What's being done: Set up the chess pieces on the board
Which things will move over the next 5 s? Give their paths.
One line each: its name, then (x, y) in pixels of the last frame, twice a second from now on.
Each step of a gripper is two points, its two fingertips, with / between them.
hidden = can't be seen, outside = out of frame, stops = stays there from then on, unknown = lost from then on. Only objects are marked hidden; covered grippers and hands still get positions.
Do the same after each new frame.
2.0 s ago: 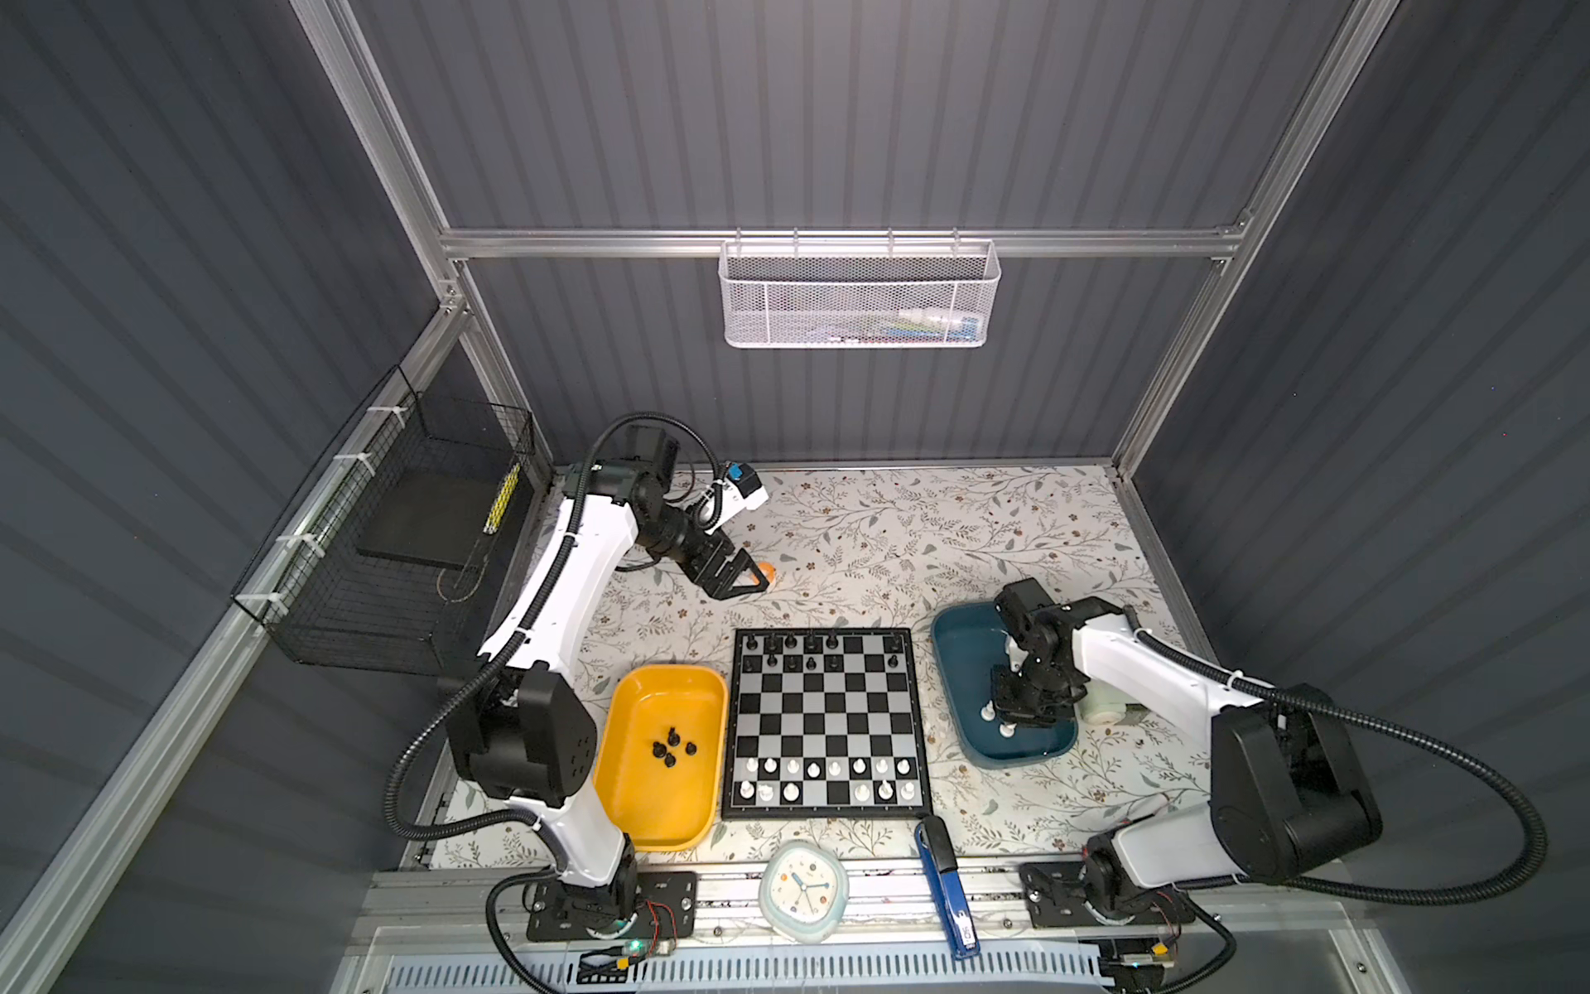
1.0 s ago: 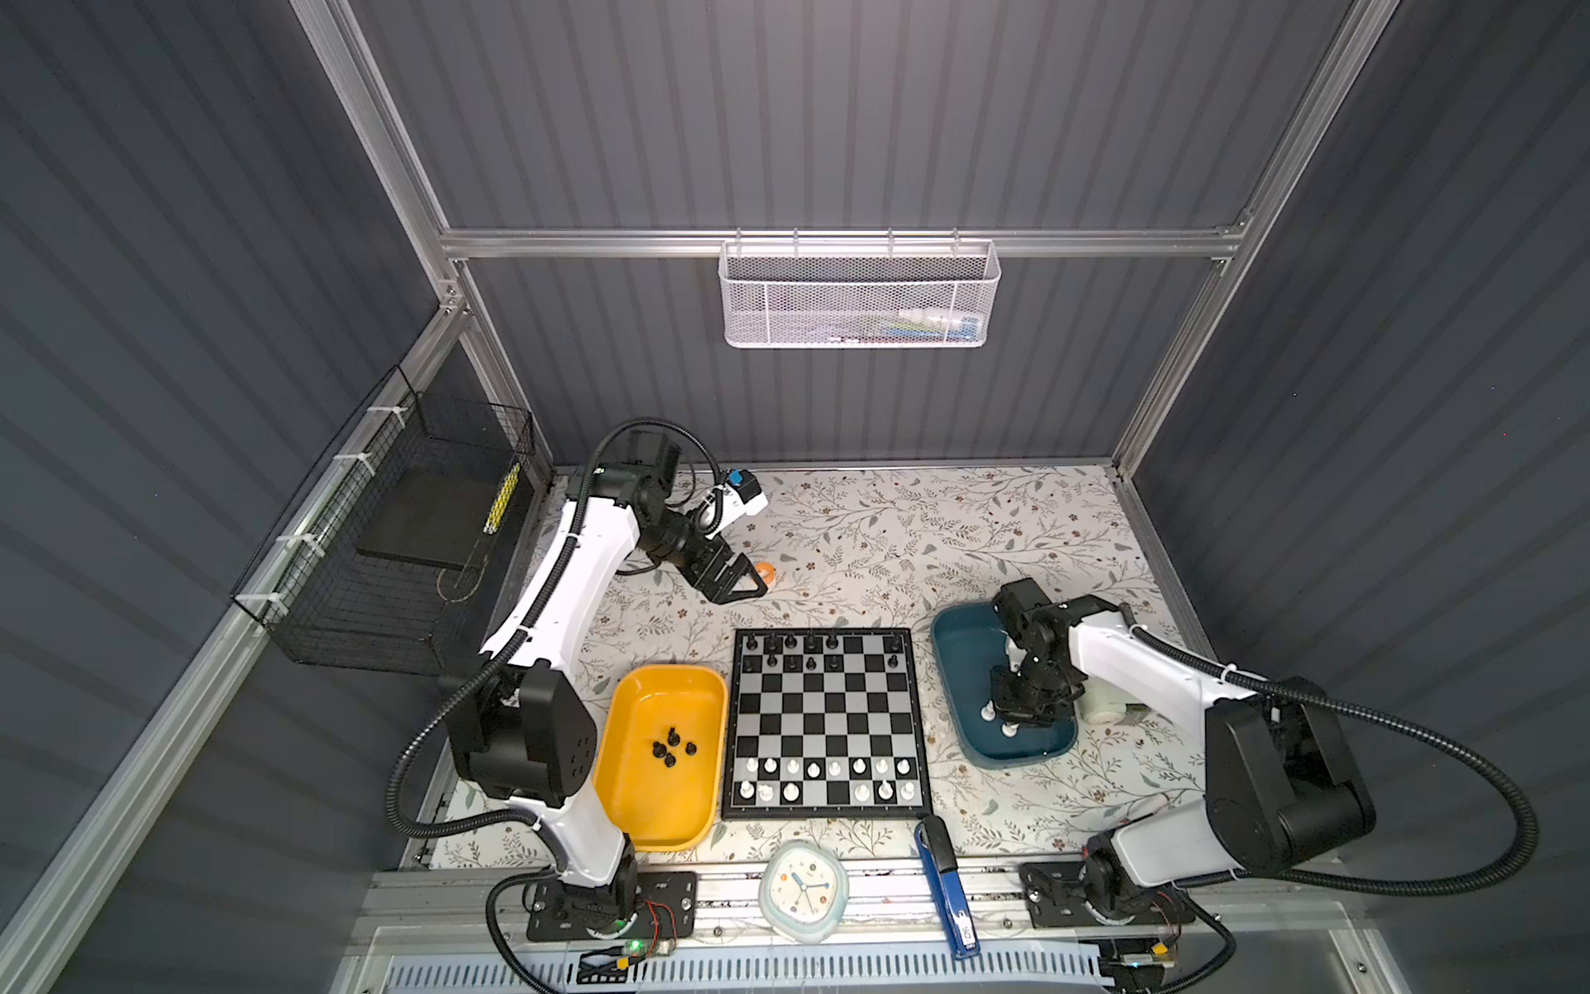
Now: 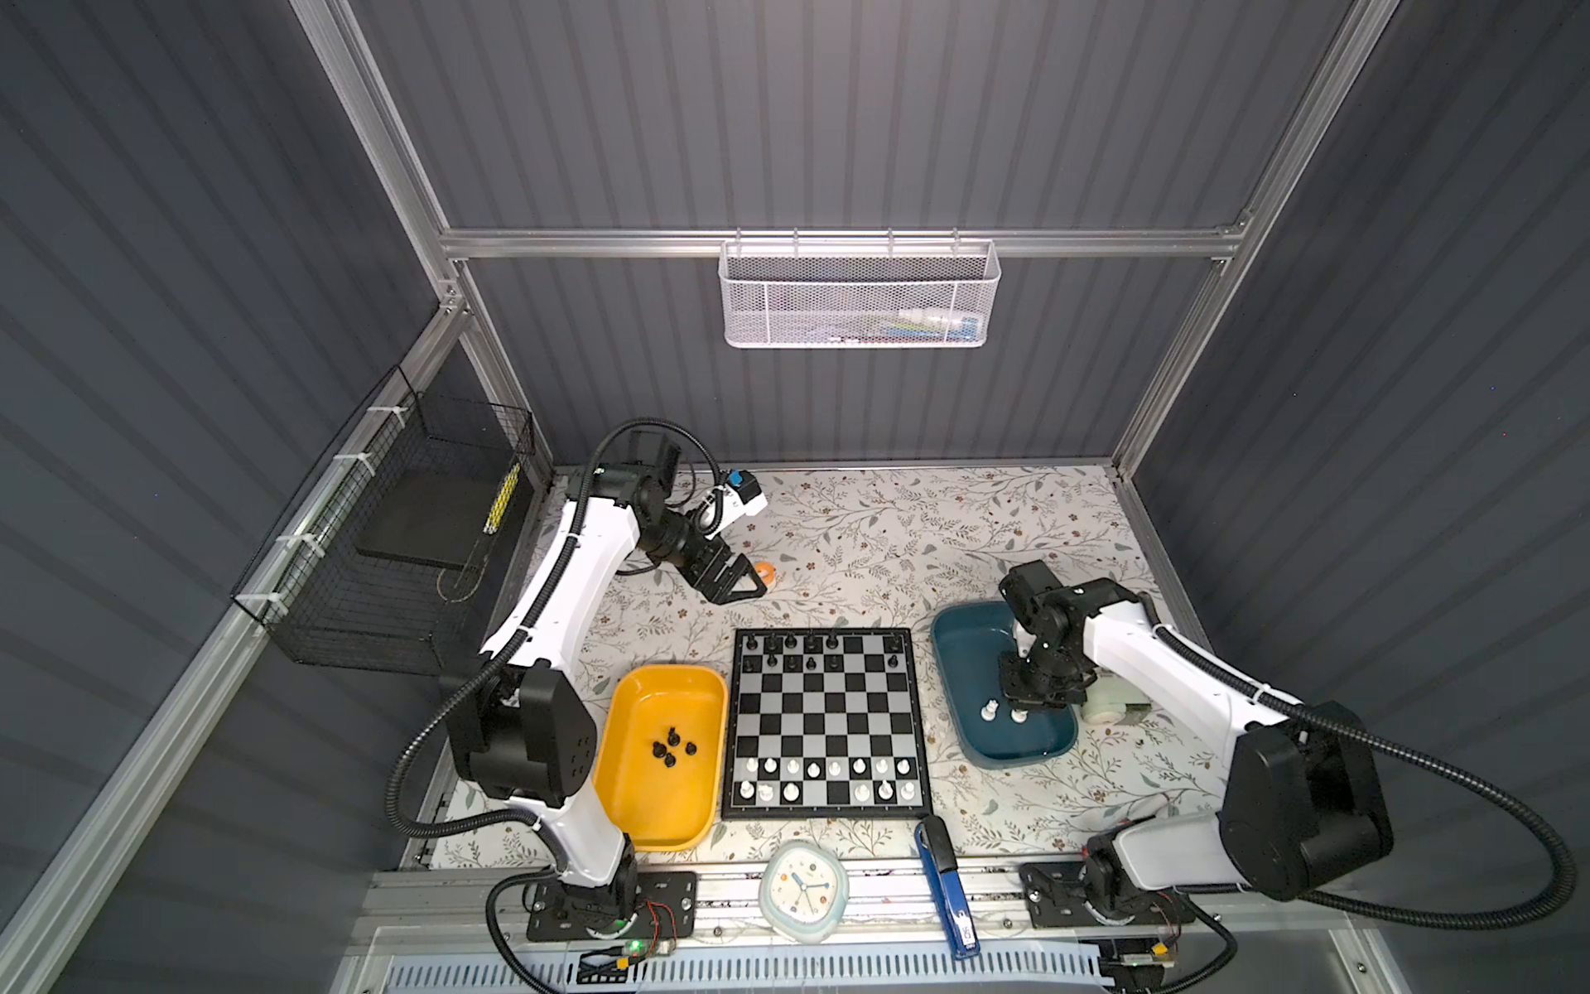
white chess piece: (1019, 713) (1020, 710) (1020, 703) (1016, 697) (997, 685) hidden hidden hidden hidden hidden hidden
robot's left gripper: (731, 558)/(762, 591) (731, 558)/(762, 591) (731, 558)/(762, 591) (731, 558)/(762, 591) (730, 558)/(761, 591) (730, 555)/(761, 590) (714, 549)/(753, 581) (698, 535)/(742, 564) stops
robot's right gripper: (1016, 708)/(1026, 708) (1016, 709)/(1027, 710) (1017, 696)/(1027, 696) (1014, 692)/(1025, 692) (1000, 681)/(1010, 681) (945, 675)/(955, 673) (891, 709)/(901, 706) (859, 737)/(868, 732) (846, 762)/(855, 757) (834, 776)/(842, 770) (830, 780)/(839, 773)

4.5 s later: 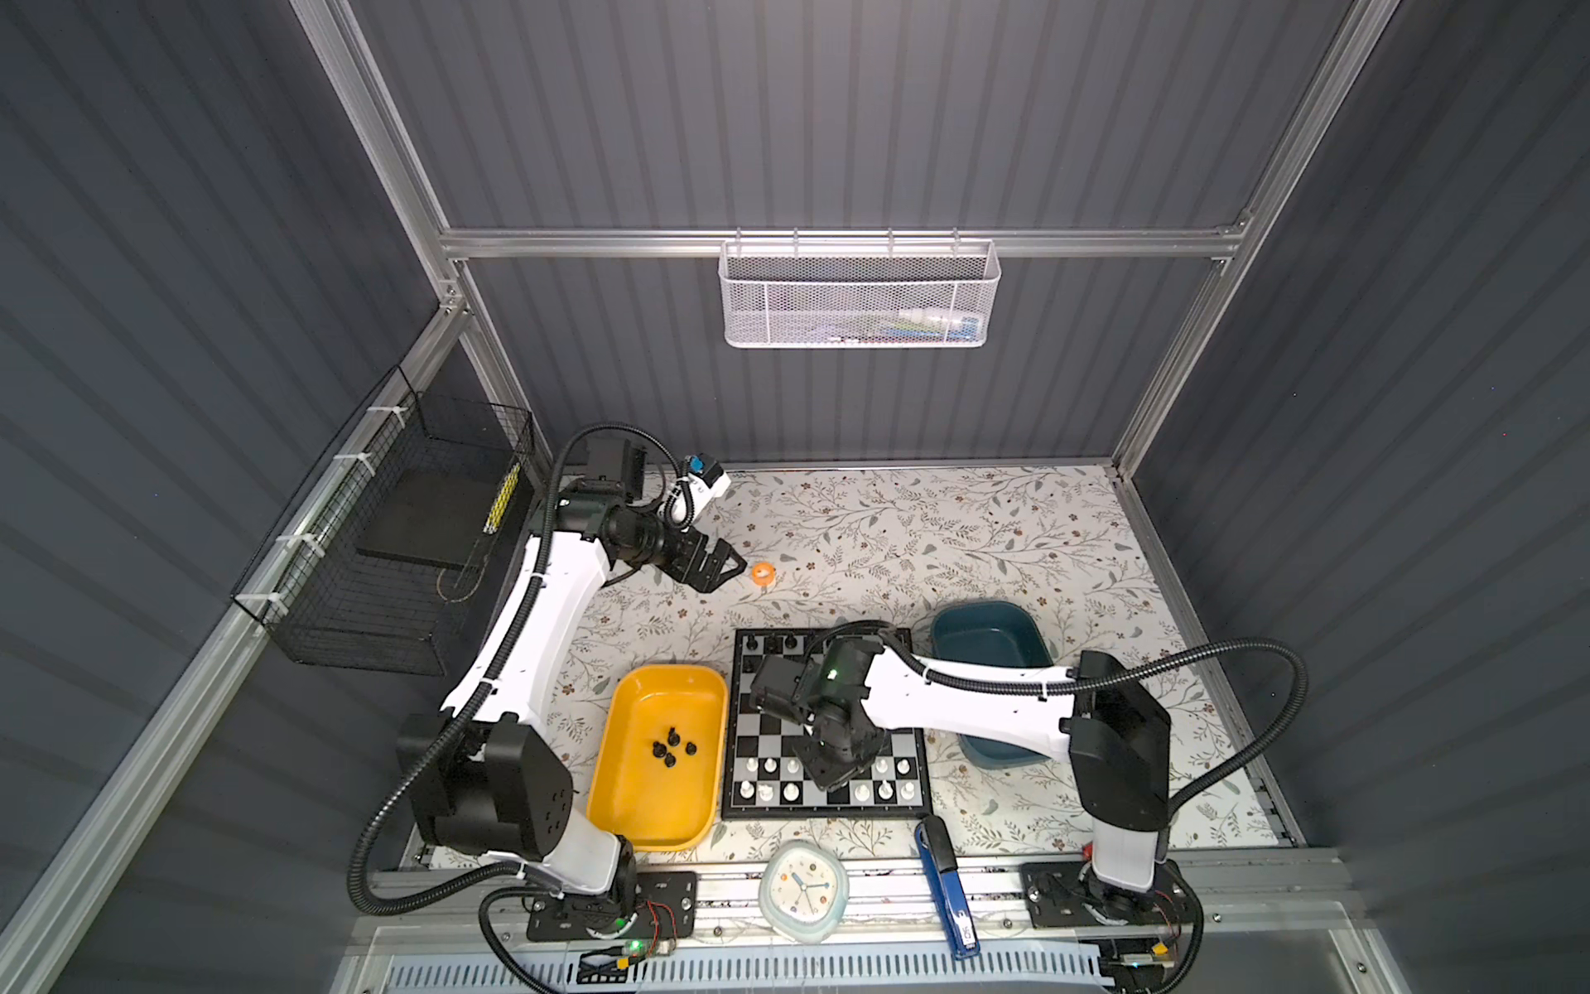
robot's right gripper: (834, 776)/(842, 770) (830, 780)/(839, 773) (828, 789)/(836, 782) (828, 790)/(836, 783) (832, 792)/(841, 785) (830, 794)/(843, 784) (828, 791)/(845, 778) (824, 785)/(841, 770) (853, 677)/(872, 667) (983, 663)/(1002, 664) (982, 686)/(1001, 689)

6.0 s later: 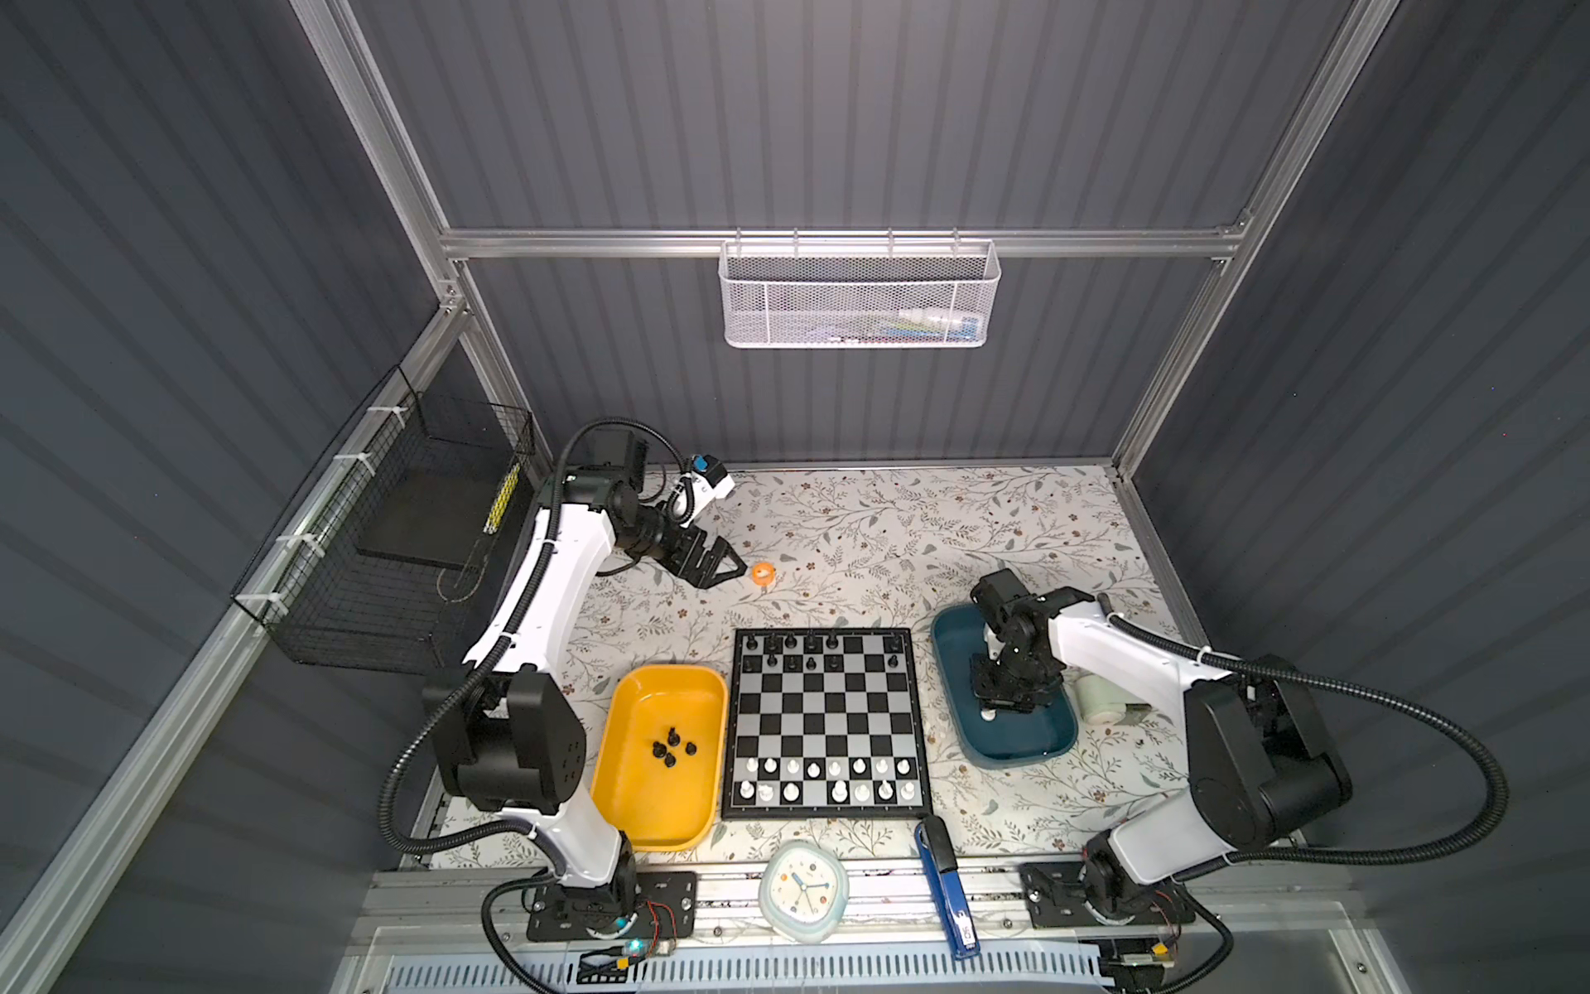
white chess piece: (989, 711) (990, 712) (990, 712) (991, 713) (991, 707) (989, 699) (976, 678) (954, 666) hidden hidden hidden
robot's right gripper: (981, 707)/(997, 709) (983, 707)/(996, 708) (985, 708)/(995, 709) (989, 709)/(997, 710) (988, 704)/(996, 704) (987, 696)/(996, 697) (973, 673)/(982, 673) (938, 664)/(947, 662) (886, 686)/(894, 683) (843, 725)/(851, 721) (823, 760)/(831, 754)

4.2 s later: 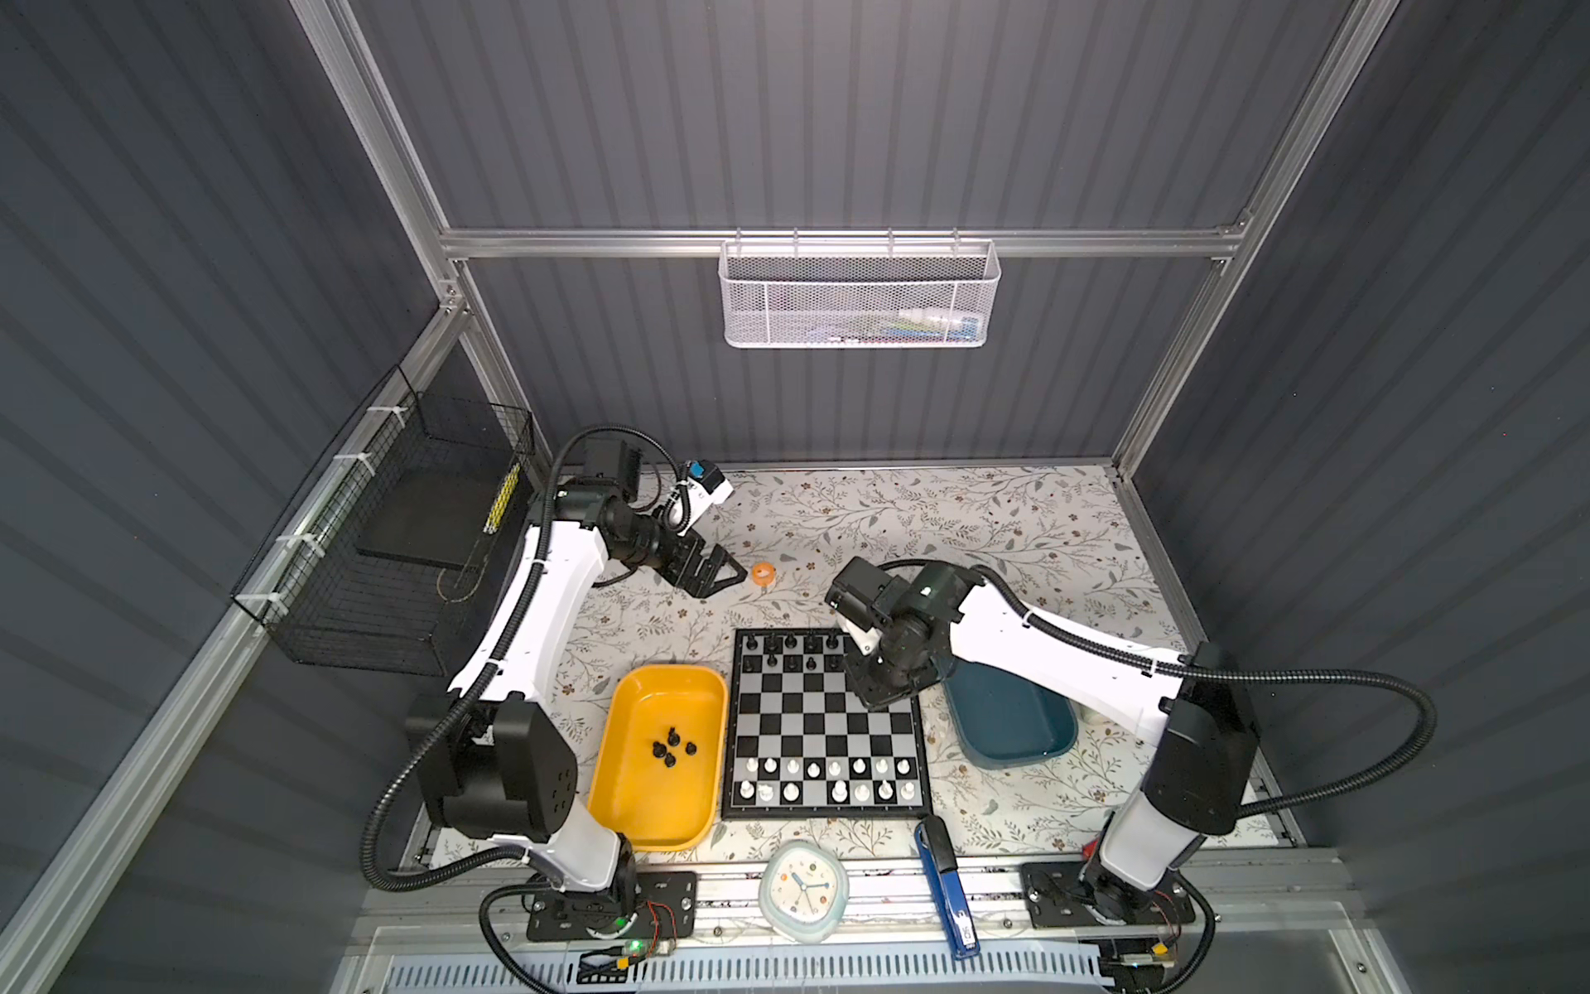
robot's right gripper: (865, 700)/(874, 697) (833, 738)/(841, 733) (817, 769)/(825, 763) (814, 782)/(821, 776) (808, 786)/(816, 779) stops

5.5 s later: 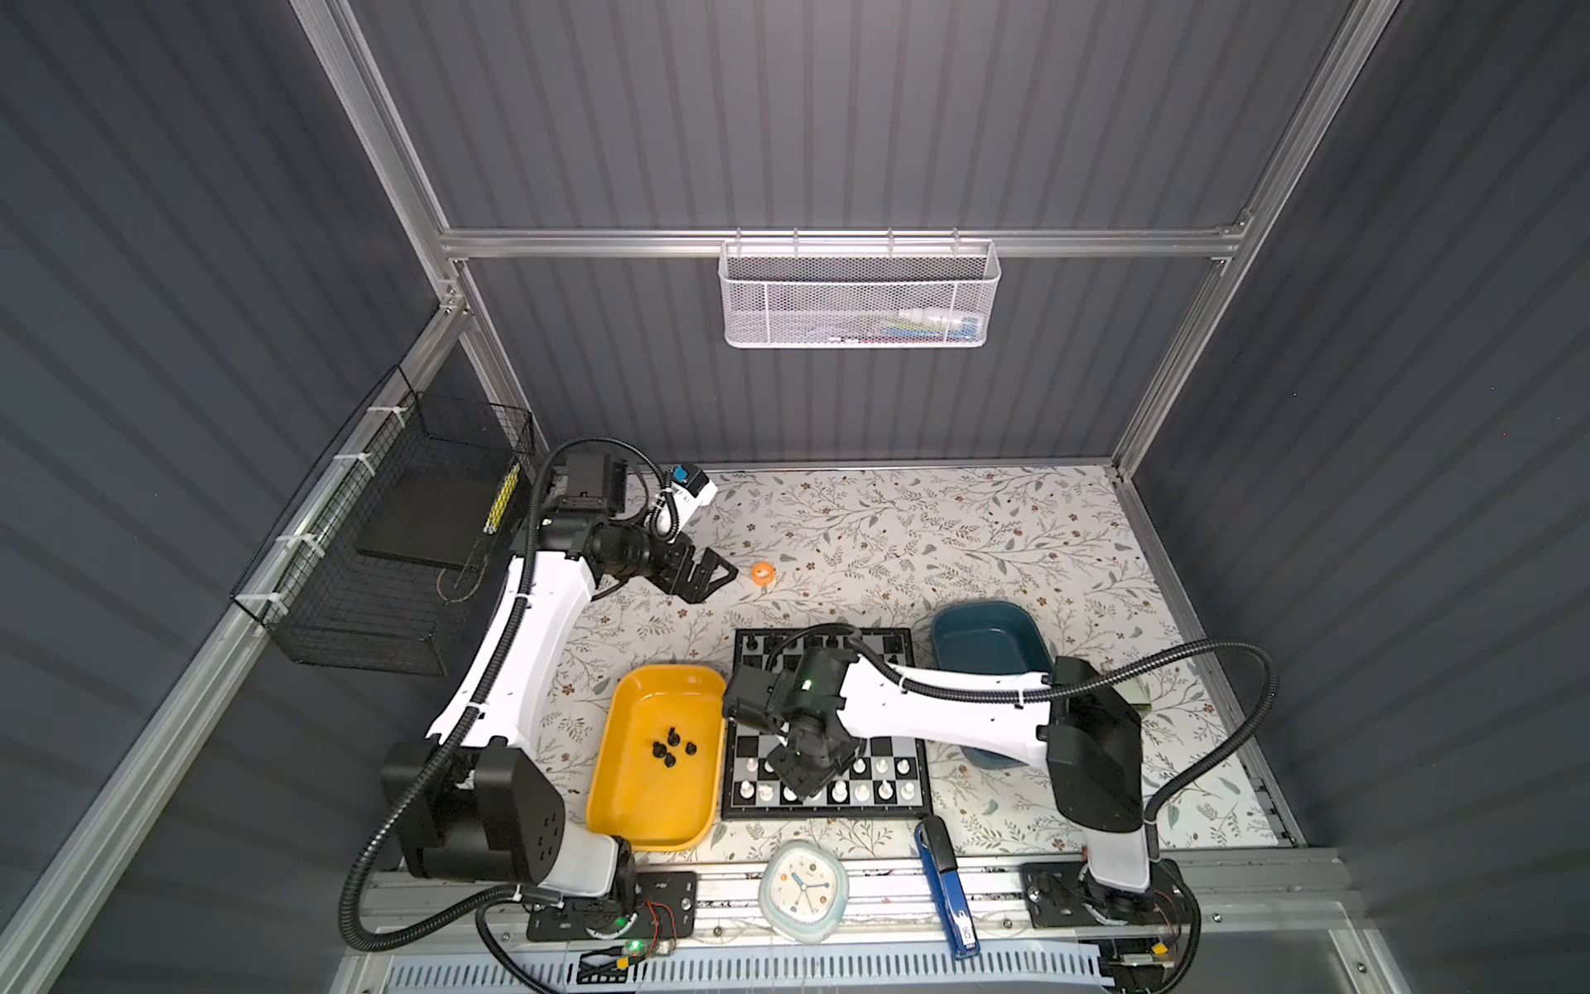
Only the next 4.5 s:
robot's left gripper: (688, 543)/(732, 572) (671, 546)/(717, 578) (650, 594)/(690, 633) (645, 649)/(683, 683) (644, 645)/(681, 678) (649, 666)/(679, 694) (653, 696)/(676, 718) (656, 708)/(676, 726) (662, 715)/(680, 732) (663, 719)/(678, 734)
robot's right gripper: (804, 783)/(819, 769) (804, 686)/(819, 675) (912, 588)/(929, 585) (949, 575)/(965, 575) (952, 579)/(968, 580) (948, 583)/(964, 584) (947, 586)/(961, 587) stops

